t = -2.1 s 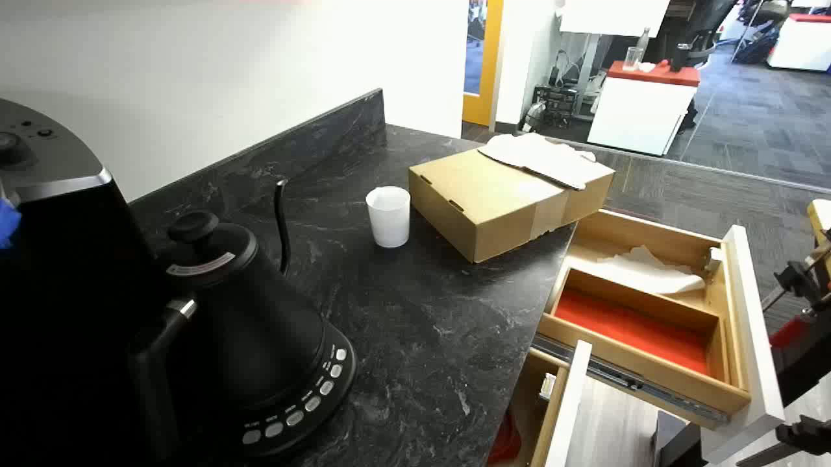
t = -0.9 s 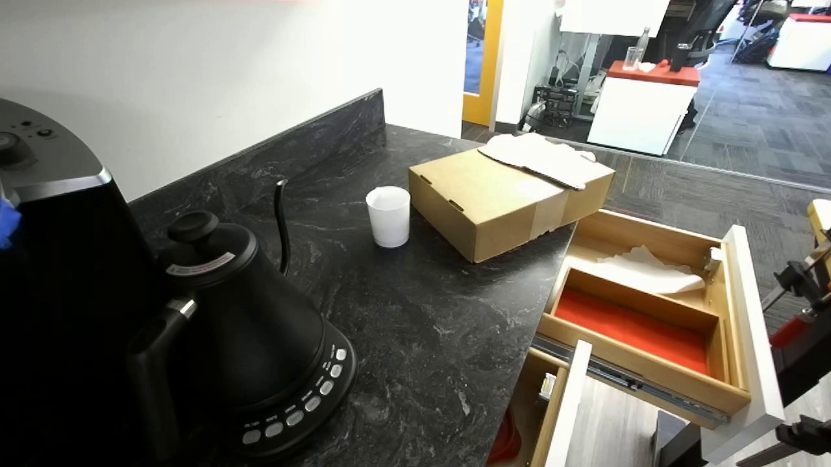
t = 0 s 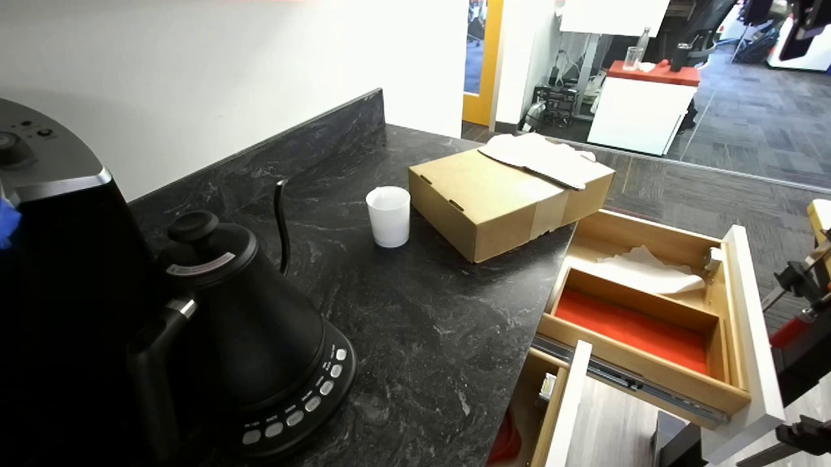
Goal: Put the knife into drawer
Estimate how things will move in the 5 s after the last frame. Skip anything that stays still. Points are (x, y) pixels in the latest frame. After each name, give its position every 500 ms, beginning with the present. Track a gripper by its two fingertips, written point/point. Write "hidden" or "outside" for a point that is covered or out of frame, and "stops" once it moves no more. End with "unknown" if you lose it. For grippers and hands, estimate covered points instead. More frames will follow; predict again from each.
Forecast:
gripper: (752, 21)/(786, 55) (721, 36)/(750, 68) (701, 30)/(727, 63) (669, 17)/(683, 58) (669, 26)/(677, 65) (647, 36)/(660, 72) (530, 75)/(552, 105) (476, 98)/(495, 115) (494, 109)/(511, 119) (514, 118)/(523, 128) (527, 122)/(531, 134)

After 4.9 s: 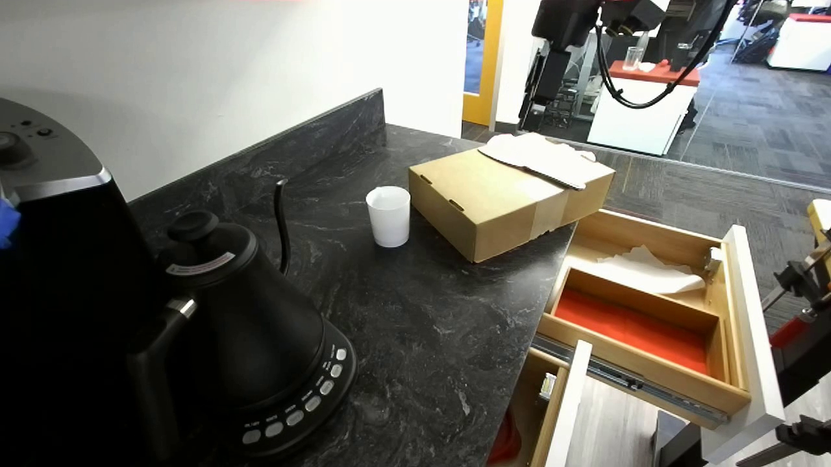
gripper: (524, 119)/(529, 131) (543, 137)/(548, 150) (569, 150)/(574, 166) (572, 149)/(578, 166) (569, 149)/(574, 167) (541, 160)/(533, 177) (551, 164)/(534, 181) (549, 149)/(529, 164) (546, 147)/(525, 162) (551, 162)/(532, 179) (577, 168)/(560, 186)

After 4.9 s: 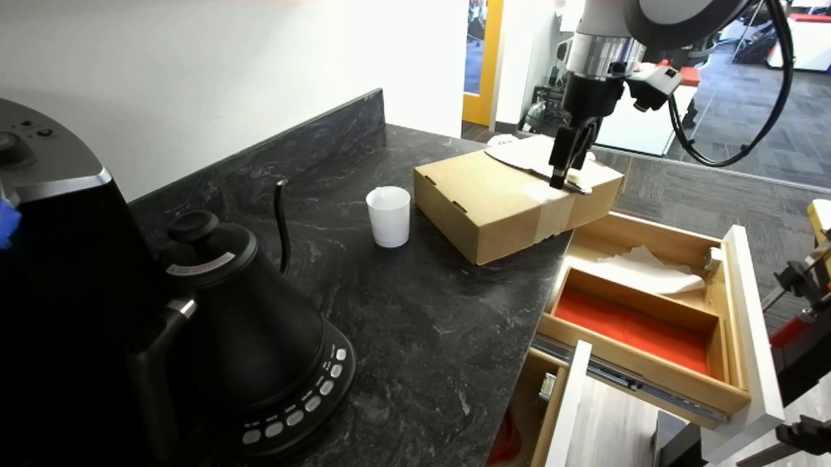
silver knife: (538, 170) (538, 170) (538, 170) (538, 170) (535, 171) (535, 171) (531, 174) (525, 175) (520, 172) (520, 169) (529, 172)
gripper: (574, 169)/(556, 187) (576, 167)/(560, 185) (575, 167)/(560, 185) (572, 173)/(561, 187) (567, 180)/(564, 185) (567, 180)/(564, 184) (565, 183)/(562, 187) (562, 183)/(559, 186) (555, 181)/(553, 185) (553, 136)/(551, 139) (620, 30)/(620, 30)

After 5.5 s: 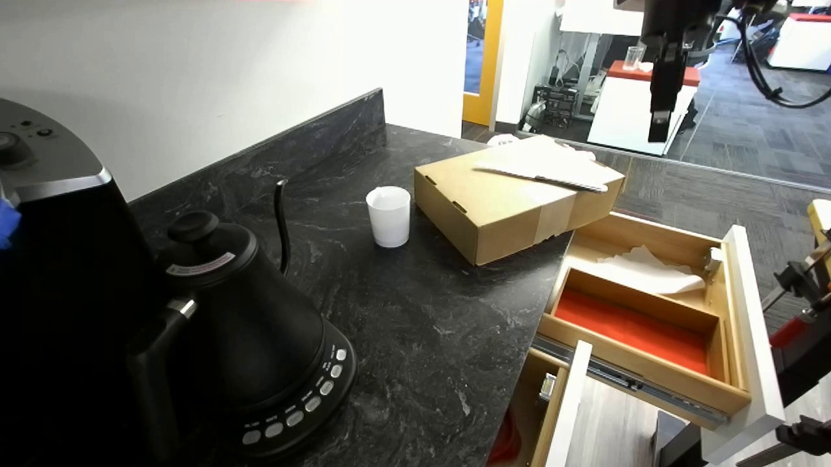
gripper: (656, 141)/(656, 141) (643, 161)/(642, 161) (618, 145)/(617, 150) (601, 145)/(614, 162) (593, 154)/(611, 178) (580, 142)/(595, 167) (558, 132)/(568, 156) (539, 148)/(546, 171) (534, 150)/(537, 171) (538, 151)/(539, 171) (544, 156)/(546, 176)

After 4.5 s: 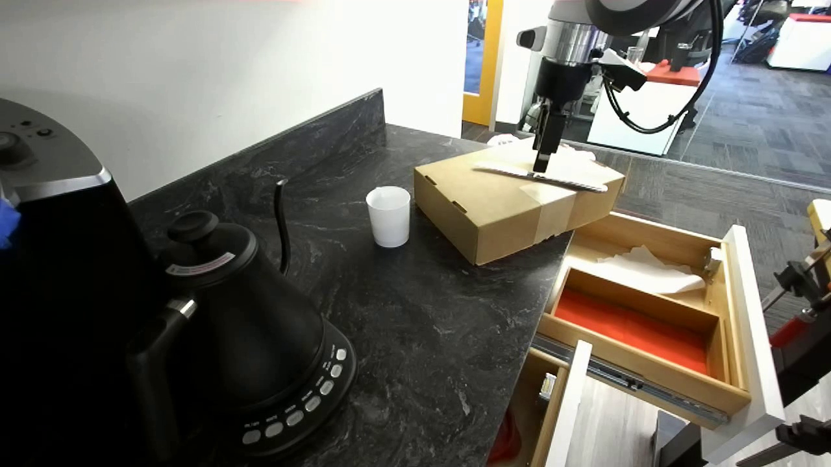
silver knife: (539, 176) (539, 176) (539, 176) (539, 176) (539, 176) (539, 177) (544, 151) (572, 150) (625, 182) (679, 207) (706, 226)
gripper: (537, 150)/(539, 171) (543, 155)/(545, 175) (558, 162)/(563, 184) (565, 167)/(570, 187) (566, 177)/(568, 186) (567, 179)/(568, 182) (568, 157)/(569, 160) (591, 141)/(592, 144) (647, 183)/(650, 186) (712, 203)/(715, 205) (745, 222)/(747, 224)

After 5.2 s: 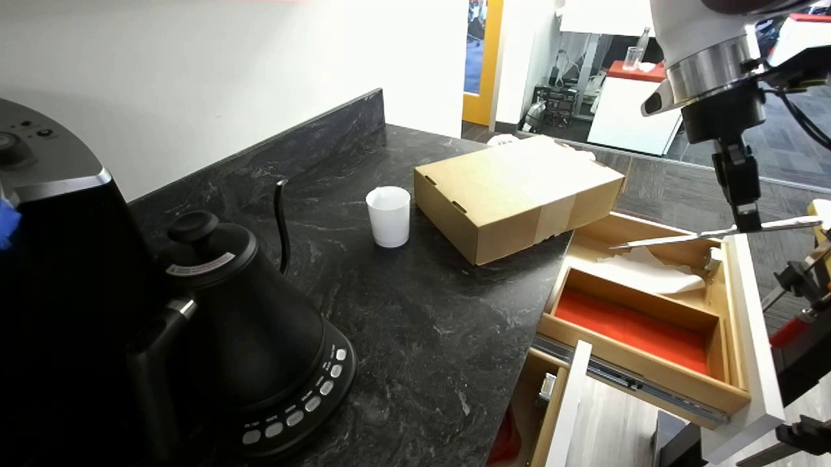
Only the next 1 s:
silver knife: (715, 233) (699, 241) (653, 309)
gripper: (747, 229)/(749, 231) (731, 233)/(732, 235) (727, 231)/(732, 238)

